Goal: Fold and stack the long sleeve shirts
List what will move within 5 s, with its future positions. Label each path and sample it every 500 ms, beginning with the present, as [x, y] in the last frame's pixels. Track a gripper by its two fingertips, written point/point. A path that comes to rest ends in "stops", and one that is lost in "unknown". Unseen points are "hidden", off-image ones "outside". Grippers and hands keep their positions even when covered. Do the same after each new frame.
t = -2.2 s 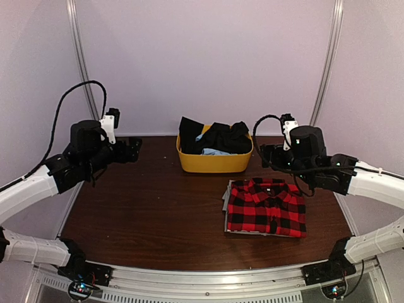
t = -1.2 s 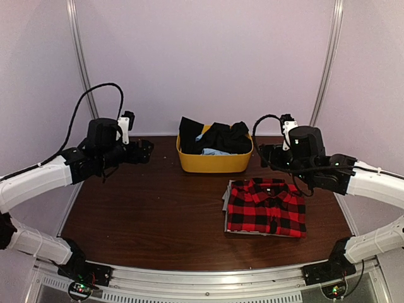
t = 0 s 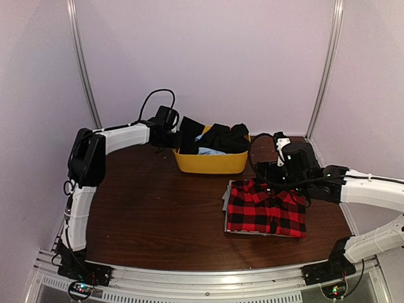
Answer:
yellow basket: [211, 152] [173, 156] [134, 151] [121, 140] stops
black long sleeve shirt: [214, 138] [176, 143] [137, 139] [124, 129] stops
light blue shirt: [211, 146] [172, 151] [134, 146] [123, 135] stops
folded red plaid shirt: [266, 207] [266, 207] [266, 207] [266, 207] [281, 209] [299, 210] [309, 211] [309, 211] [311, 211] [313, 211] [313, 205]
folded gray shirt: [263, 209] [263, 209] [263, 209] [263, 209] [277, 210] [294, 212] [304, 212] [304, 212] [307, 213] [309, 212] [309, 207]
left gripper: [181, 145]/[180, 143] [142, 144]/[142, 142] [107, 142]/[106, 140] [98, 138]/[97, 137] [96, 119]/[94, 117] [101, 106]/[99, 102] [114, 111]/[111, 105] [116, 113]/[113, 107] [118, 118]/[115, 111] [121, 117]/[117, 111] [123, 116]/[118, 110]
right gripper: [254, 167]/[258, 164] [251, 170]/[255, 167] [242, 177]/[247, 173] [226, 198]/[229, 191] [239, 208]/[241, 201] [261, 209]/[263, 202] [271, 204]/[273, 197] [261, 198]/[262, 190] [269, 211]/[270, 204] [280, 204]/[281, 198] [287, 196]/[289, 191]

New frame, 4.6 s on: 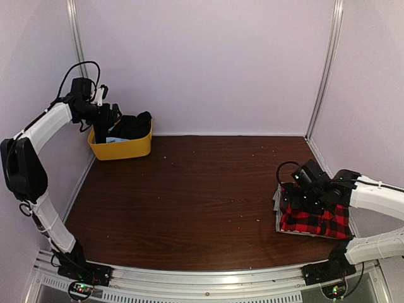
black long sleeve shirt: [123, 128] [123, 128] [123, 128] [123, 128] [123, 128] [123, 128] [124, 127] [127, 107] [147, 108] [172, 153] [188, 194]
folded red plaid shirt: [314, 210] [312, 203] [311, 197] [307, 186] [306, 181] stops
folded gray shirt: [310, 211] [308, 205] [307, 199] [303, 189] [302, 184] stops
left gripper: [122, 116]/[117, 110] [124, 116]/[118, 110] [125, 117]/[120, 111] [124, 120]/[119, 115] [121, 128]/[117, 122] [126, 129]/[123, 125] [126, 126]/[126, 125] [124, 85]/[124, 84] [150, 64]/[149, 63] [168, 86]/[167, 85] [176, 133]/[171, 129]
right gripper: [282, 200]/[284, 194] [289, 194]/[290, 189] [295, 188]/[296, 184] [291, 173]/[292, 170] [283, 154]/[286, 149] [273, 163]/[276, 157] [264, 173]/[266, 165] [262, 174]/[264, 166] [262, 159]/[266, 153] [268, 154]/[271, 149] [248, 172]/[252, 167]

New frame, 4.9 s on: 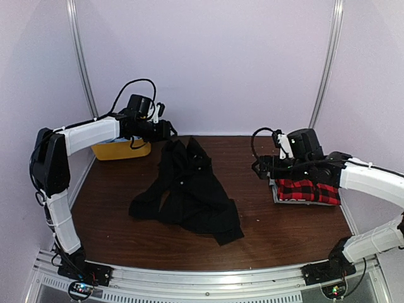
black long sleeve shirt: [188, 194] [188, 193] [209, 185] [223, 181] [223, 181] [223, 180] [223, 180] [223, 180] [222, 180] [210, 174] [197, 167]
left gripper: [177, 134]/[173, 129] [164, 131]/[160, 128] [167, 163]/[164, 158] [170, 187]/[168, 180] [171, 187]/[169, 181] [175, 178]/[172, 172] [183, 164]/[180, 159] [190, 159]/[188, 156] [185, 160]/[185, 159] [159, 131]/[158, 130] [136, 114]/[135, 113]
right gripper: [252, 167]/[256, 162] [220, 205]/[221, 202] [229, 188]/[230, 181] [234, 188]/[235, 180] [238, 220]/[236, 216] [248, 215]/[247, 213] [267, 198]/[267, 196] [280, 187]/[280, 185] [284, 184]/[284, 182] [281, 164]/[281, 162] [278, 138]/[278, 136]

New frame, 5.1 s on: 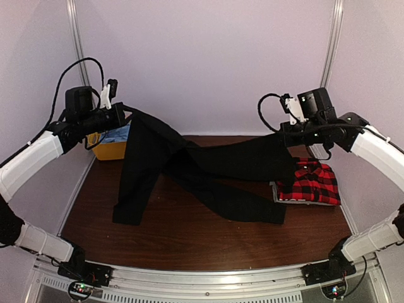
black long sleeve shirt: [195, 166] [195, 123] [185, 121] [180, 143] [193, 186] [195, 199] [194, 203] stops
left gripper: [133, 113]/[133, 111] [116, 45]/[115, 44] [56, 31]/[55, 29] [50, 36]/[49, 34] [123, 86]/[122, 85] [148, 121]/[144, 118] [145, 114]/[140, 111] [139, 160]/[135, 156] [133, 191]/[130, 186] [130, 194]/[129, 191] [127, 193]/[127, 191]
right gripper: [278, 134]/[278, 133] [280, 71]/[280, 69] [310, 67]/[311, 65] [315, 79]/[316, 77] [274, 114]/[275, 112] [252, 127]/[255, 124] [242, 152]/[245, 147] [238, 187]/[240, 180] [234, 198]/[235, 190] [232, 202]/[232, 195] [230, 206]/[230, 198]

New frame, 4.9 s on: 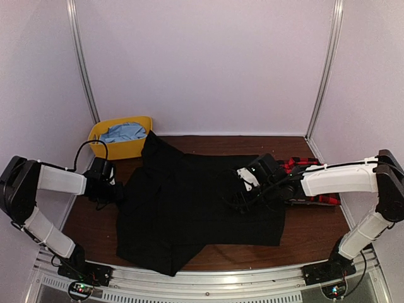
left gripper: [128, 197]/[128, 195] [124, 182]/[124, 180] [142, 133]/[141, 132] [159, 115]/[158, 114] [167, 132]/[162, 128] [155, 133]/[150, 129] [159, 175]/[156, 171] [152, 185]/[150, 182] [146, 192]/[143, 188] [146, 179]/[142, 175] [139, 203]/[137, 198]
right gripper: [230, 206]/[230, 198] [229, 206]/[230, 199] [232, 199]/[233, 191] [236, 194]/[237, 186] [238, 197]/[240, 189] [243, 199]/[244, 192] [244, 194]/[244, 188] [246, 195]/[246, 190] [249, 197]/[249, 192] [245, 202]/[246, 195] [248, 225]/[248, 217]

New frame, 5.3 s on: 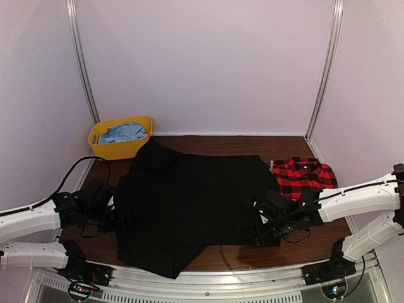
black long sleeve shirt: [193, 205] [193, 205] [193, 204] [193, 203] [192, 202] [192, 202] [192, 203] [191, 198] [191, 195] stops
left gripper: [134, 222]/[133, 216] [126, 238]/[124, 232] [127, 233]/[126, 231] [127, 223]/[126, 221] [121, 214]/[121, 212] [121, 214]/[121, 212] [121, 215]/[121, 213] [122, 209]/[121, 208] [125, 204]/[124, 202] [133, 198]/[131, 194] [131, 208]/[129, 202]
right gripper: [251, 241]/[250, 233] [253, 236]/[252, 228] [255, 237]/[254, 229] [260, 241]/[258, 234] [263, 247]/[262, 243] [264, 246]/[263, 245] [268, 247]/[267, 245] [270, 222]/[270, 220] [270, 204]/[270, 202] [266, 199]/[266, 198] [265, 197]/[264, 194]

